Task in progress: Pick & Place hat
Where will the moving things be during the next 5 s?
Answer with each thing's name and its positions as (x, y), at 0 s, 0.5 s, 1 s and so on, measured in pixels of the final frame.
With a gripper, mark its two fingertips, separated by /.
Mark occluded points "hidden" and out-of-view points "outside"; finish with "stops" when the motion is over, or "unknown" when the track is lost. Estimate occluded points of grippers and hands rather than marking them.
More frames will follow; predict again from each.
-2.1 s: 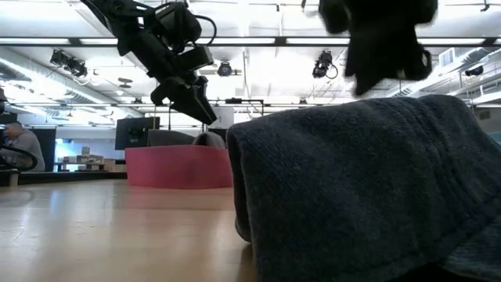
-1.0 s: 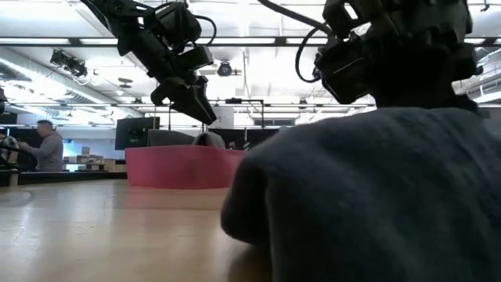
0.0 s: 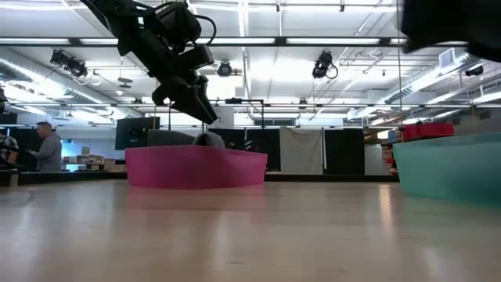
dark grey knit hat: (468, 22) (482, 89) (481, 129) (479, 137) (484, 150) hidden hidden hidden hidden hidden hidden
robot's left gripper: (216, 119)/(212, 122) (215, 120)/(212, 121) (216, 119)/(214, 120) (216, 119)/(214, 120) (216, 119)/(214, 120) (216, 119)/(214, 121) (219, 114)/(217, 115) (187, 43)/(188, 41) (131, 28)/(130, 23) (143, 65)/(142, 58) (147, 72)/(146, 64)
robot's right gripper: (458, 9)/(457, 9) outside outside outside (498, 97)/(478, 102) outside (490, 10)/(472, 24) outside/(396, 4) outside outside (427, 13)/(419, 21)

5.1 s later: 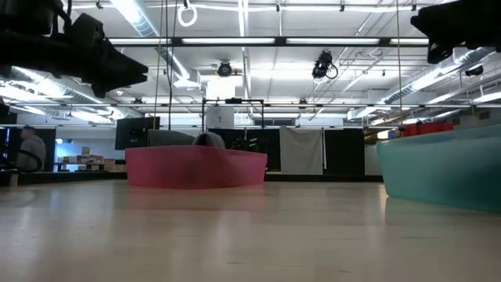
robot's left gripper: (147, 78)/(147, 71) (147, 94)/(148, 87) (141, 85)/(142, 77) (138, 93)/(138, 85) (139, 88)/(139, 80) stops
robot's right gripper: (421, 16)/(414, 22) (400, 62)/(396, 66) (395, 67)/(392, 72) stops

